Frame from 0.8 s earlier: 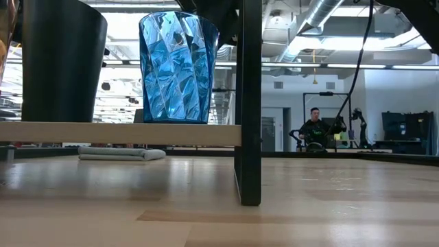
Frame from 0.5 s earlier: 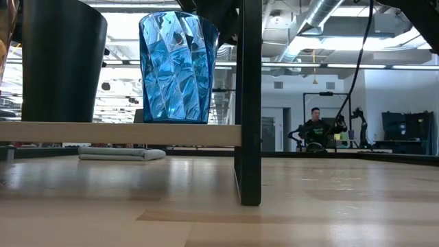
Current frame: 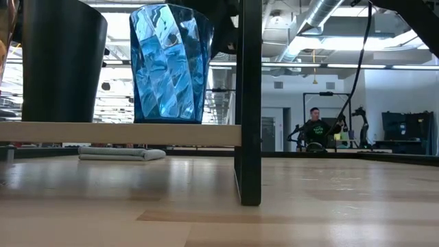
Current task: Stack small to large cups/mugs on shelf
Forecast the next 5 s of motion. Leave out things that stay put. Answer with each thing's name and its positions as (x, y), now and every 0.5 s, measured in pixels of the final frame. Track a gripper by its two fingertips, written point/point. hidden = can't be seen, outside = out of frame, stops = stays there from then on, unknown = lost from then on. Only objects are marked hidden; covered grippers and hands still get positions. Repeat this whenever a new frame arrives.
robot's left gripper: (108, 62)/(111, 51) (108, 62)/(111, 51) (109, 60)/(112, 50) (111, 48)/(114, 38) (110, 47)/(114, 37) (107, 52)/(112, 43) (107, 50)/(112, 43) (102, 53)/(109, 46) (109, 66)/(116, 58) (114, 76)/(121, 70) (114, 82)/(121, 76)
robot's right gripper: (197, 55)/(204, 64) (197, 60)/(204, 66) (215, 23)/(219, 28) outside outside outside/(317, 5) (333, 21)/(328, 28) (334, 37)/(333, 43) (336, 40)/(335, 46) (336, 41)/(335, 47) (336, 46)/(334, 51)

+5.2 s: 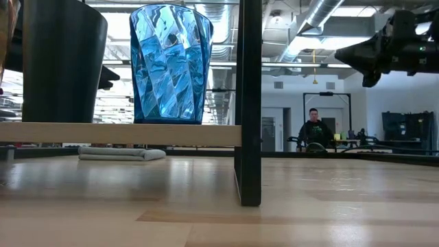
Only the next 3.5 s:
robot's right gripper: (337, 50)/(336, 55) (334, 72)/(334, 78) stops

